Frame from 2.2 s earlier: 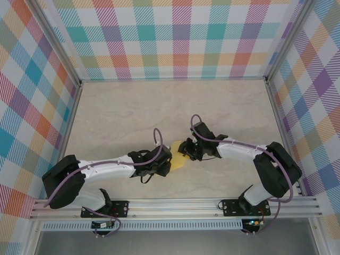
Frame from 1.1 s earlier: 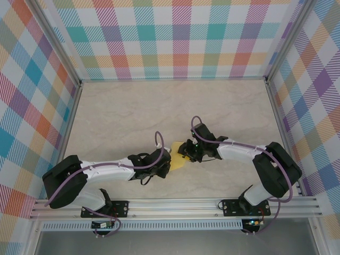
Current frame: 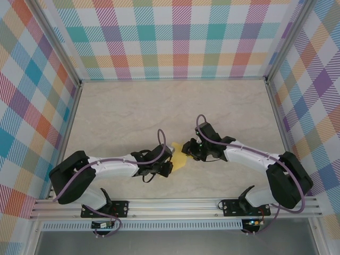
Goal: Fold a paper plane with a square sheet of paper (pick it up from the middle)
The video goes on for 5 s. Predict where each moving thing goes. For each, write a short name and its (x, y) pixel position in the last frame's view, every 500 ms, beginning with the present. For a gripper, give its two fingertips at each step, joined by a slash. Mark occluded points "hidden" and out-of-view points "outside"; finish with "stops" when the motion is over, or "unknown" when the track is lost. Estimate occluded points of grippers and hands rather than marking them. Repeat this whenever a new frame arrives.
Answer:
robot's right gripper: (183, 152)/(186, 154) (176, 153)/(179, 155) (171, 151)/(174, 153) (173, 152)/(175, 153) (173, 152)/(175, 154) (173, 152)/(176, 154) (172, 150)/(176, 153) (170, 154)/(173, 156) stops

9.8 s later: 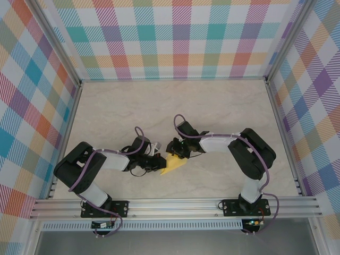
robot's left gripper: (167, 166)/(167, 166) (165, 167)/(167, 166) (163, 168)/(165, 168) (163, 169)/(164, 169) (161, 171)/(163, 170) (161, 171)/(162, 171) (160, 172)/(162, 172) (159, 172)/(160, 172) (161, 163)/(163, 163) (169, 163)/(170, 162) (168, 166)/(170, 165)

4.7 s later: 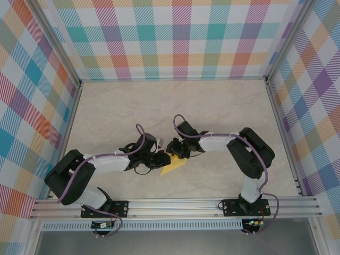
robot's left gripper: (169, 163)/(171, 163) (166, 168)/(168, 167) (163, 167)/(165, 167) (166, 169)/(168, 168) (162, 171)/(164, 171) (157, 175)/(159, 175) (159, 169)/(161, 168) (166, 164)/(168, 163) (165, 165)/(165, 165) stops
robot's right gripper: (168, 153)/(172, 155) (168, 153)/(172, 155) (167, 153)/(172, 155) (167, 153)/(172, 155) (167, 153)/(172, 155) (167, 153)/(172, 155) (167, 153)/(172, 155) (167, 152)/(171, 155) (172, 147)/(175, 149) (168, 154)/(168, 154) (169, 157)/(169, 157)

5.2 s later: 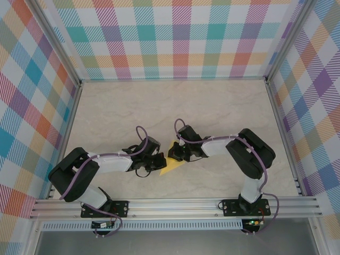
robot's right gripper: (169, 156)/(169, 157) (172, 152)/(172, 153) (177, 146)/(178, 146) (185, 140)/(186, 140) (173, 142)/(174, 142) (170, 157)/(171, 157) (171, 157)/(172, 158) (179, 150)/(179, 150) (187, 143)/(187, 143) (184, 135)/(186, 136) (175, 152)/(176, 152)

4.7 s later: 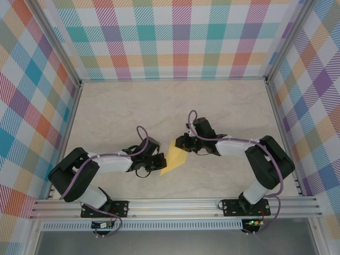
robot's left gripper: (165, 165)/(165, 165) (165, 165)/(165, 165) (164, 158)/(165, 158) (172, 158)/(173, 157) (172, 159)/(173, 159) (172, 159)/(172, 159) (170, 160)/(171, 159) (173, 158)/(174, 157) (170, 162)/(171, 160) (162, 169)/(164, 168) (156, 175)/(158, 174)
robot's right gripper: (175, 144)/(176, 145) (175, 152)/(177, 153) stops

